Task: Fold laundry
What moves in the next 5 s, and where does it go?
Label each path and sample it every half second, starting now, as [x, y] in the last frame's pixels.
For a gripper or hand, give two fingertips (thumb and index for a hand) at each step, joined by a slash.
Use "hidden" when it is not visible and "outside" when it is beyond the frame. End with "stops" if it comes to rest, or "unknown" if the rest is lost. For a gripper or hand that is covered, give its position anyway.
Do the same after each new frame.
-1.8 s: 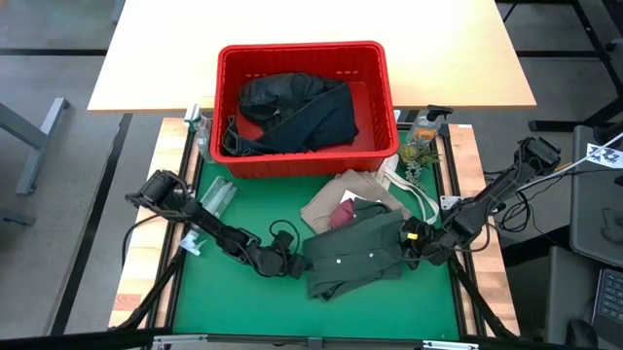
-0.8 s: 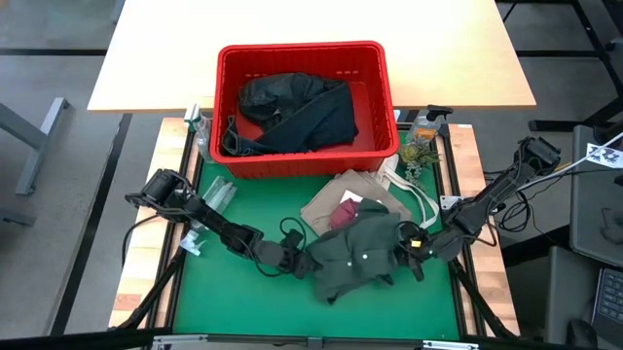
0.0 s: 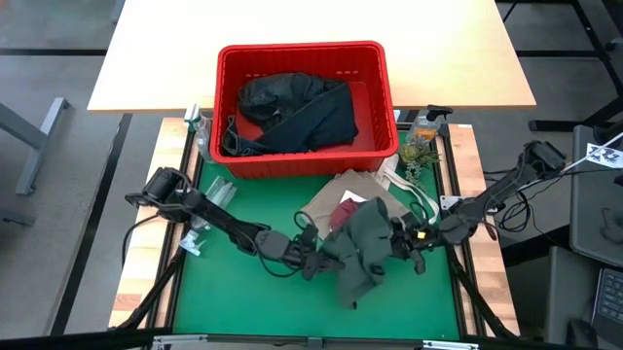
dark green buttoned shirt: [360, 248] [363, 239] [363, 229] [361, 220] [357, 221] [357, 223] stops
left gripper: [346, 264]/[345, 267] [352, 253]/[351, 256] [355, 242]/[354, 245] [350, 234]/[349, 237] [341, 236]/[340, 239] [333, 245]/[331, 248] [328, 245]/[324, 254] [318, 242]/[312, 256] [329, 252]/[325, 260] [336, 251]/[334, 255] [333, 246]/[331, 250]
right gripper: [381, 241]/[382, 245] [377, 240]/[378, 244] [372, 233]/[373, 237] [365, 215]/[365, 219] [365, 208]/[365, 212] [378, 209]/[379, 214] [389, 204]/[391, 217] [401, 200]/[404, 218] [387, 205]/[388, 215] [372, 212]/[373, 216] [365, 221]/[367, 225]

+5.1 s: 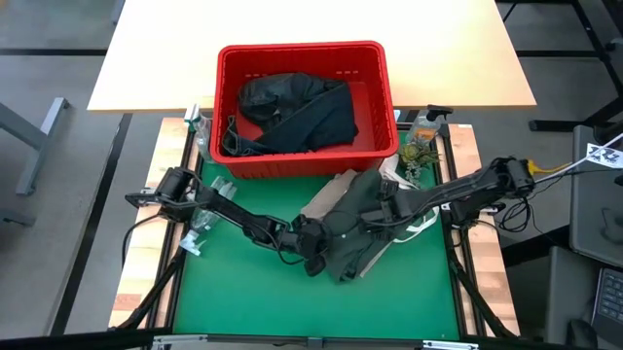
left gripper: [333, 247]/[331, 251] [334, 246]/[332, 250] [335, 234]/[333, 238] [334, 240]/[332, 244] [338, 244]/[337, 249] [340, 256]/[340, 265] [339, 269]/[337, 276] [343, 257]/[342, 266] [343, 215]/[344, 227] [326, 158]/[329, 173] [307, 112]/[314, 126]
right gripper: [364, 224]/[366, 227] [366, 212]/[368, 216] [356, 201]/[358, 205] [363, 202]/[365, 206] [372, 191]/[374, 196] [386, 210]/[389, 218] [391, 223]/[394, 229] [390, 222]/[393, 229] [387, 219]/[391, 228] [385, 216]/[389, 225] [382, 213]/[387, 222]

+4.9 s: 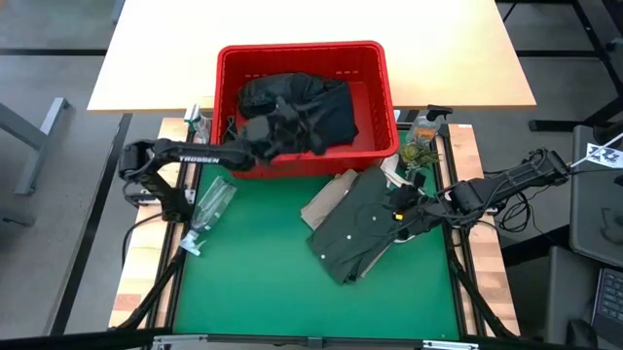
left gripper: [311, 113]/[317, 129] [289, 110]/[298, 114] [266, 107]/[279, 99] [262, 108]/[277, 97] [263, 109]/[277, 97] [263, 109]/[278, 97] [268, 110]/[282, 96] [279, 112]/[292, 94] [284, 111]/[294, 93] [286, 108]/[293, 91] [286, 106]/[291, 94]
right gripper: [383, 214]/[387, 224] [382, 208]/[386, 218] [381, 202]/[384, 212] stops
human hand: outside outside [231, 331]/[200, 299] [232, 334]/[201, 302] [233, 326]/[201, 301] [235, 322]/[199, 298] [238, 321]/[201, 296] [240, 321]/[211, 291] [237, 318]/[217, 284] [238, 316]/[222, 281] [237, 317]/[225, 283]

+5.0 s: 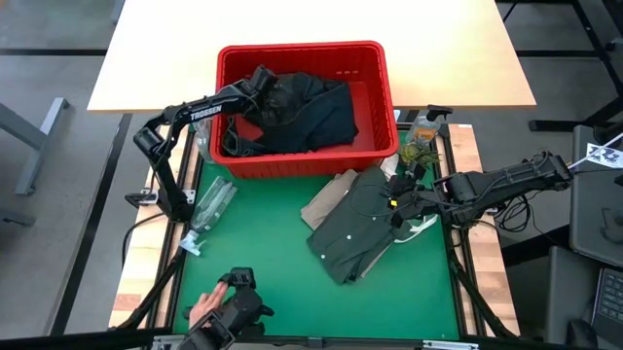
dark blue jeans: [295, 115] [295, 115] [298, 113] [306, 105] [319, 90] [315, 96] [312, 102] [313, 104] [314, 105] stops
left gripper: [286, 106]/[291, 94] [290, 100]/[292, 94] [294, 90]/[295, 87] [299, 72]/[300, 68] [303, 42]/[304, 38] [299, 49]/[298, 46] [297, 55]/[296, 51] [298, 58]/[297, 54] [299, 61]/[298, 57] stops
right gripper: [381, 202]/[384, 213] [381, 202]/[384, 213] [380, 202]/[383, 213] [383, 181]/[382, 197] [392, 131]/[385, 158] [377, 124]/[373, 148] [367, 127]/[366, 147] [370, 124]/[369, 138] [367, 122]/[365, 135] [355, 127]/[354, 142] [343, 131]/[343, 148]
human hand: [237, 317]/[225, 283] [239, 313]/[227, 283] [244, 325]/[234, 297] [247, 338]/[239, 310] outside outside outside outside outside outside outside

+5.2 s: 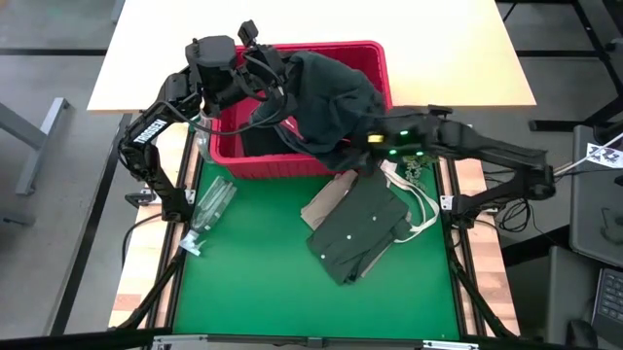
dark blue jeans: [315, 111] [313, 111] [311, 112] [311, 116] [311, 121] [312, 146] [313, 186] [312, 216] [310, 238] [311, 250] [311, 252]
left gripper: [300, 66]/[299, 62] [300, 66]/[299, 62] [300, 66]/[299, 62] [283, 68]/[282, 64] [266, 70]/[265, 66] [242, 96]/[241, 92] [214, 138]/[214, 133] [191, 179]/[191, 174] [178, 216]/[179, 211] [195, 241]/[195, 236] [217, 259]/[216, 254]
right gripper: [338, 133]/[339, 151] [325, 140]/[326, 151] [311, 147]/[312, 152] [331, 137]/[332, 142] [350, 127]/[351, 132] [380, 150]/[381, 155] [416, 194]/[418, 198] [440, 225]/[443, 229] [452, 248]/[454, 252] [441, 271]/[443, 275] [419, 269]/[421, 274]

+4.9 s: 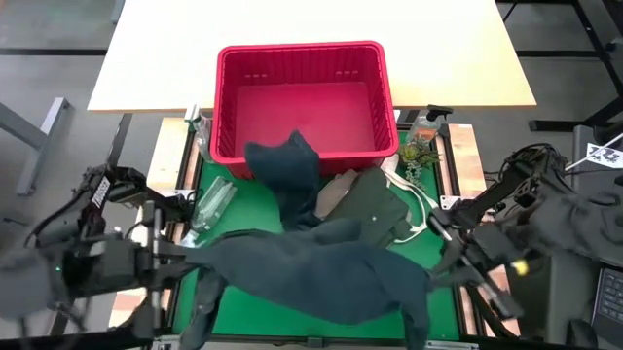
dark blue jeans: [310, 256] [317, 239] [321, 221] [326, 209] [326, 209] [325, 209] [324, 211] [322, 215] [320, 218] [319, 221] [319, 224]
left gripper: [210, 260]/[210, 255] [242, 258]/[241, 253] [278, 228]/[277, 225] [279, 199]/[277, 195] [285, 203]/[279, 192] [291, 208]/[280, 189] [306, 211]/[292, 188] [310, 210]/[303, 186] [303, 210]/[301, 194] [300, 218]/[299, 206] [299, 227]/[297, 218]
right gripper: [422, 278]/[424, 283] [406, 235]/[407, 240] [376, 203]/[377, 208] [370, 178]/[371, 183] [364, 179]/[366, 185] [359, 181]/[361, 187] [355, 184]/[358, 190] [346, 187]/[349, 192] [341, 188]/[347, 197] [336, 180]/[344, 194] [332, 171]/[341, 188]

